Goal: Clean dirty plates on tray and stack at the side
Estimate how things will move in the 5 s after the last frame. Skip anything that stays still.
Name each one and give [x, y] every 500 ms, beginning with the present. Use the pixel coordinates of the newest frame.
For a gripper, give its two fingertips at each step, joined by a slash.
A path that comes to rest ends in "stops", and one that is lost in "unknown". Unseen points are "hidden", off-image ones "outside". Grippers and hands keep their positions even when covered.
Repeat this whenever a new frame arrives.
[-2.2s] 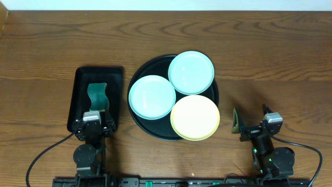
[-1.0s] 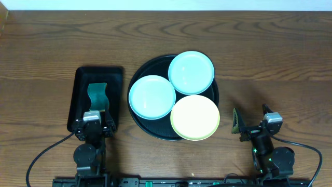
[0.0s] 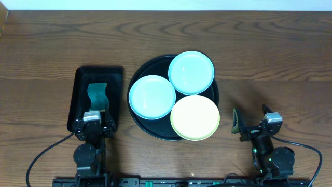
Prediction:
robot's left gripper: [84, 107]/[107, 106] [84, 107]/[107, 106] [85, 107]/[107, 106] [84, 107]/[107, 105] [81, 104]/[104, 102] [86, 92]/[109, 90] [92, 74]/[114, 72] [94, 75]/[115, 72] [70, 85]/[91, 77] [65, 86]/[86, 78] [65, 87]/[86, 79]
robot's right gripper: [236, 109]/[262, 105] [236, 109]/[262, 105] [236, 109]/[263, 105] [237, 108]/[263, 107] [242, 93]/[270, 91] [239, 72]/[268, 68] [234, 75]/[262, 72] [224, 71]/[242, 70] [186, 75]/[199, 76] [170, 93]/[177, 93] [171, 96]/[176, 96]

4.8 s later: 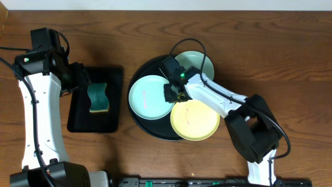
green and yellow sponge: [98, 98] [98, 98] [98, 98] [98, 98] [99, 97] [100, 96] [95, 90] [114, 85] [136, 94] [142, 99] [156, 99]
robot's left gripper: [65, 87]/[86, 79] [65, 87]/[86, 79] [76, 93]/[92, 88] [91, 94]/[101, 92] [95, 96]/[104, 94] [101, 93]/[102, 93] [96, 89]/[97, 89] [112, 82]/[113, 82] [136, 92]/[137, 92] [144, 98]/[145, 98] [154, 97]/[155, 97]

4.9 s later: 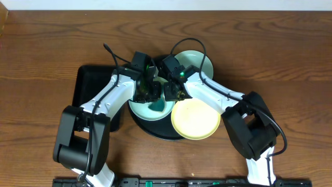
light blue plate: [151, 98] [151, 99] [151, 99] [151, 99] [151, 99] [150, 100] [158, 84] [162, 72] [163, 61] [207, 56] [230, 61]
green and yellow sponge: [157, 99] [156, 98] [155, 97] [142, 92] [123, 86] [101, 88] stops
robot's left gripper: [158, 97]/[159, 97] [139, 96]/[140, 96] [154, 99]/[155, 99] [142, 90]/[143, 90] [124, 83]/[125, 82] [99, 85]/[100, 84] stops
robot's right gripper: [174, 97]/[174, 97] [174, 97]/[174, 97] [174, 97]/[174, 97] [174, 97]/[174, 97] [174, 97]/[174, 97] [173, 96]/[173, 96] [179, 75]/[179, 75] [178, 69]/[178, 69] [180, 63]/[180, 63] [234, 48]/[234, 48] [273, 65]/[273, 65]

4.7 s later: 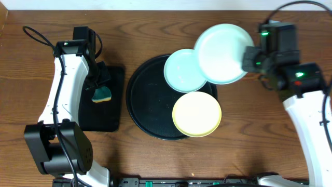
light blue plate: [224, 54] [234, 66] [244, 79] [248, 85] stops
yellow plate: [197, 114] [197, 114] [197, 114] [197, 114] [197, 114] [197, 114] [193, 113] [162, 113] stops
green and yellow sponge: [101, 88] [102, 88] [102, 88] [102, 88] [102, 88] [102, 88] [102, 88] [96, 80] [131, 92] [150, 105] [156, 110]
robot's left gripper: [99, 85]/[100, 84] [99, 84]/[100, 84] [100, 84]/[101, 84] [100, 84]/[101, 84] [100, 84]/[101, 83] [100, 84]/[101, 83] [100, 85]/[101, 84] [94, 77]/[96, 76] [131, 89]/[133, 89] [152, 105]/[153, 105] [154, 109]/[155, 109]
robot's right gripper: [254, 54]/[254, 54] [270, 76]/[270, 76] [275, 88]/[275, 88] [265, 92]/[274, 96] [231, 85]/[240, 87] [216, 107]/[222, 107] [215, 110]/[215, 110] [185, 111]/[185, 111] stops

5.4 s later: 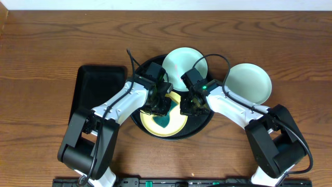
yellow plate: [164, 113] [162, 113] [163, 113] [163, 112] [163, 110] [166, 104] [170, 92] [167, 76] [168, 70] [168, 87] [181, 94]
green and yellow sponge: [165, 113] [154, 113] [169, 110] [157, 103] [142, 95] [120, 84] [110, 80] stops
robot's left gripper: [167, 113]/[167, 114] [149, 114]/[150, 114] [170, 110]/[171, 110] [155, 110]/[156, 110] [146, 93]/[147, 93] [114, 77]/[116, 76] [108, 76]/[109, 76] stops
robot's right gripper: [186, 113]/[186, 113] [185, 113]/[185, 113] [186, 113]/[186, 113] [186, 113]/[186, 113] [186, 112]/[186, 112] [186, 105]/[186, 105] [196, 85]/[196, 85] [186, 71]/[186, 71] [188, 64]/[188, 64] [188, 80]/[188, 80] [200, 79]/[200, 79]

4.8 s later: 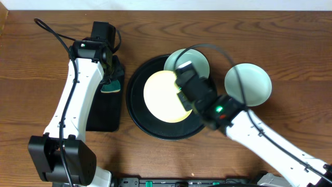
light blue plate: [187, 71] [187, 71] [187, 71] [187, 71] [187, 71] [187, 71] [186, 71] [183, 73] [177, 82] [176, 92] [175, 98]
yellow plate: [169, 97] [199, 90] [230, 84] [247, 81] [243, 82] stops
green and yellow sponge: [110, 80] [110, 80] [110, 80] [110, 80] [110, 80] [110, 80] [110, 80] [113, 80] [126, 82] [147, 87] [159, 91]
robot's left gripper: [108, 76]/[109, 75] [108, 76]/[109, 75] [108, 76]/[109, 75] [108, 76]/[109, 76] [108, 76]/[109, 76] [108, 76]/[109, 76] [108, 76]/[109, 76] [108, 76]/[110, 76] [123, 78]/[124, 78] [145, 81]/[146, 81] [164, 95]/[165, 95]
robot's right gripper: [189, 85]/[189, 85] [236, 71]/[236, 71] [275, 80]/[275, 80] [270, 87]/[273, 89] [250, 57]/[258, 59] [218, 47]/[226, 47] [204, 60]/[209, 60] [205, 69]/[205, 69] [198, 80]/[198, 80] [195, 94]/[195, 94] [195, 94]/[195, 94]

